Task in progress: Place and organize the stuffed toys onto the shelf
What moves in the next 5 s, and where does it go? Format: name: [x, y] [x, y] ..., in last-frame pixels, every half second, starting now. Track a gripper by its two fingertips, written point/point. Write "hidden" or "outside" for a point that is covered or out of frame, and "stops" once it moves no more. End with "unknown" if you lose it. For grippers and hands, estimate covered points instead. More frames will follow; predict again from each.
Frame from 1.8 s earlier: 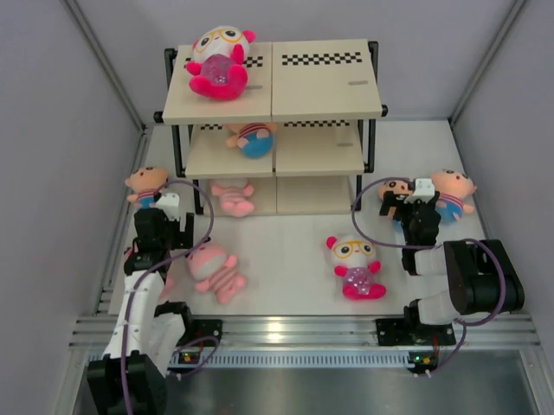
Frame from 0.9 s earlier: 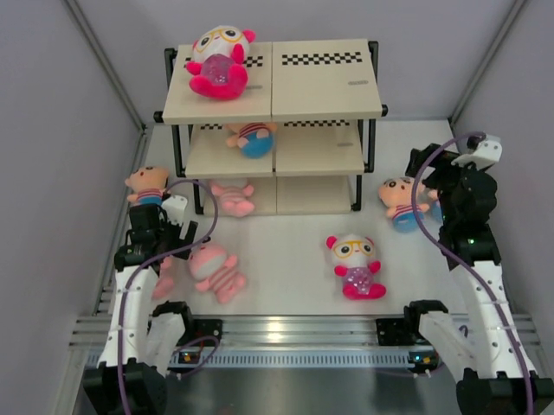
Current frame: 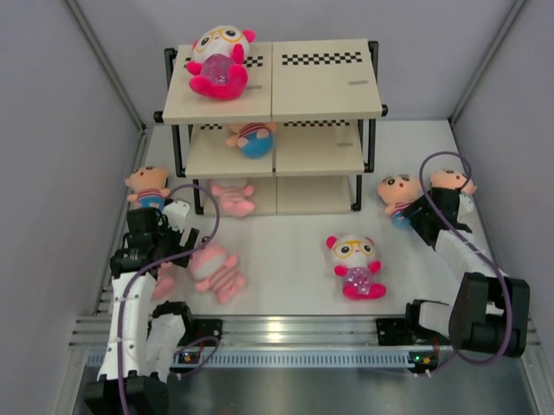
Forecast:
boy doll in blue shorts: [400, 201] [437, 167] [432, 156] [370, 161] [332, 151] [330, 138] stops
boy doll in blue shorts: [148, 188] [148, 188] [148, 188] [148, 188] [148, 188] [148, 188] [148, 188] [149, 189] [150, 189] [153, 191] [157, 200]
robot's left gripper: [157, 241]/[187, 252] [157, 233]/[187, 244] [155, 234]/[187, 245] [158, 235]/[189, 246] [159, 235]/[189, 247] [160, 233]/[190, 244] [157, 234]/[187, 246] [121, 229]/[149, 235] [130, 203]/[157, 209] [148, 200]/[152, 200] [144, 205]/[145, 205]
robot's right gripper: [407, 213]/[421, 231] [431, 198]/[431, 198] [439, 180]/[439, 181] [397, 175]/[397, 176] [351, 160]/[351, 161] [341, 152]/[342, 154] [338, 140]/[346, 156] [335, 139]/[346, 150] [327, 143]/[340, 150] [329, 147]/[343, 154] [338, 152]/[351, 156]

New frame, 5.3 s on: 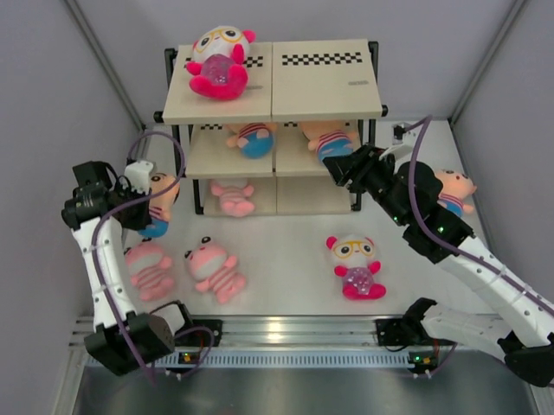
boy doll in blue shorts: [158, 204] [186, 190] [208, 176] [204, 157] [207, 147] [210, 150] [211, 148] [211, 148] [210, 149] [210, 147] [212, 128]
boy doll in blue shorts: [252, 130] [252, 130] [252, 129] [252, 127] [252, 121] [252, 121] [252, 121] [252, 121] [253, 121] [254, 119] [261, 111]
robot's left gripper: [148, 220]/[149, 220] [174, 208]/[175, 208] [190, 191]/[190, 192] [192, 174]/[194, 174] [196, 162]/[199, 163] [199, 165]/[201, 165] [201, 165]/[203, 166] [202, 165]/[204, 166] [200, 163]/[202, 164] [160, 154]/[195, 162] [156, 163]/[192, 172]
robot's right gripper: [326, 158]/[339, 160] [324, 166]/[336, 167] [329, 154]/[342, 158] [318, 157]/[332, 160] [324, 157]/[339, 160] [203, 227]/[215, 194] [202, 183]/[214, 153] [200, 182]/[208, 158] [204, 171]/[205, 167] [199, 158]/[199, 158] [210, 144]/[211, 143]

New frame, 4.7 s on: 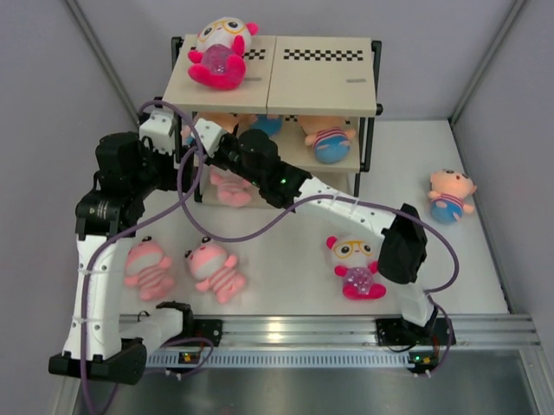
boy doll in blue shorts: [214, 131] [211, 126] [210, 124] [212, 124] [213, 123] [212, 122] stops
robot's left gripper: [158, 160]/[194, 169] [151, 167]/[188, 175] [150, 173]/[187, 181] [155, 184]/[190, 193] [160, 189]/[193, 199] [165, 194]/[197, 203] stops
robot's right gripper: [202, 140]/[203, 139] [214, 142]/[214, 142] [217, 139]/[220, 135] [217, 153]/[232, 134] [247, 145]/[257, 121] [255, 133]/[267, 114] [247, 136]/[268, 118] [254, 128]/[264, 122] [259, 127]/[260, 126] [247, 129]/[248, 129] [237, 135]/[255, 130]

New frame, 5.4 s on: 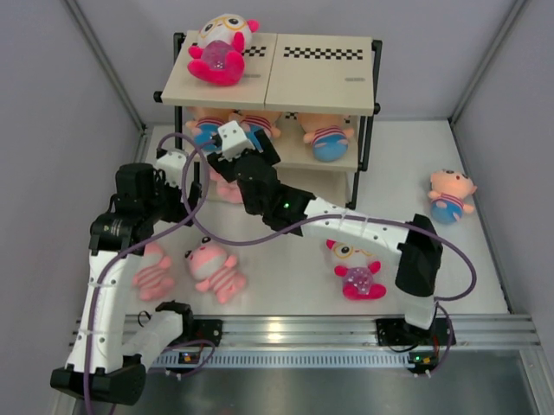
boy doll in blue shorts: [451, 195] [451, 195] [451, 195] [451, 195] [451, 195] [451, 195] [451, 195] [451, 195] [450, 195] [449, 196] [446, 183]
robot's left gripper: [162, 196]/[195, 206] [164, 202]/[196, 213] [165, 203]/[197, 214] [163, 201]/[195, 213] [162, 201]/[195, 213] [162, 202]/[195, 213] [161, 201]/[194, 213] [161, 204]/[193, 216] [164, 219]/[194, 231] [160, 219]/[191, 232] [160, 221]/[191, 234]
robot's right gripper: [230, 153]/[259, 138] [309, 160]/[340, 154] [312, 152]/[341, 150] [318, 135]/[344, 137] [337, 138]/[338, 138] [347, 137]/[348, 137] [331, 130]/[348, 138] [352, 147]/[384, 152] [429, 193]/[451, 212] [439, 200]/[452, 221] [455, 205]/[455, 206]

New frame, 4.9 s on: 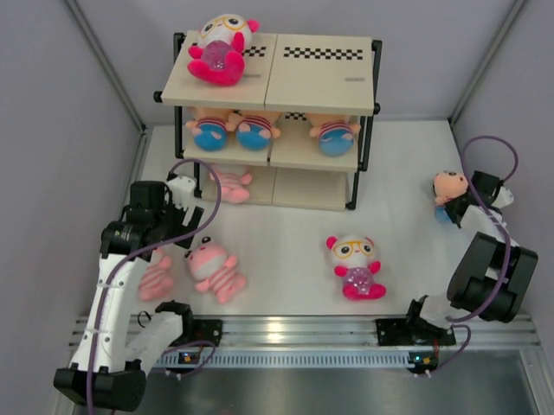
boy doll in blue shorts: [450, 196] [429, 149] [315, 177] [294, 145] [297, 133] [300, 130] [298, 127] stops
robot's left gripper: [159, 221]/[190, 233] [159, 222]/[190, 234] [159, 226]/[190, 239] [161, 227]/[192, 239] [162, 227]/[193, 240] [162, 227]/[193, 240] [163, 229]/[193, 242] [163, 229]/[193, 243] [163, 230]/[194, 244] [166, 246]/[194, 260] [160, 246]/[190, 260]
robot's right gripper: [450, 211]/[451, 212] [434, 176]/[434, 177] [337, 194]/[338, 194] [299, 169]/[300, 170] [295, 152]/[296, 153] [293, 146]/[294, 147] [286, 140]/[296, 152] [277, 132]/[295, 149] [275, 135]/[298, 148] [337, 234]/[365, 240] [350, 270]/[374, 280]

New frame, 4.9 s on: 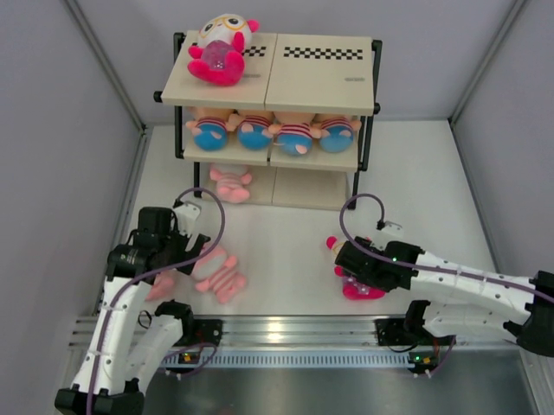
pink panda plush with glasses: [356, 267] [332, 254] [278, 192] [315, 78] [311, 46] [300, 59] stops
robot's left gripper: [161, 246]/[191, 260] [157, 247]/[187, 262] [156, 248]/[187, 263] [156, 248]/[186, 263] [156, 248]/[186, 263] [154, 248]/[185, 263] [157, 250]/[187, 265] [157, 258]/[186, 273] [151, 263]/[181, 277] stops
robot's right gripper: [350, 268]/[374, 277] [351, 273]/[352, 274] [261, 220]/[262, 220] [327, 86]/[328, 86] [310, 66]/[313, 68] [301, 58]/[318, 71] [288, 55]/[318, 68] [250, 184]/[273, 160] [233, 277]/[242, 254] [224, 288]/[232, 265] [226, 280]/[227, 279]

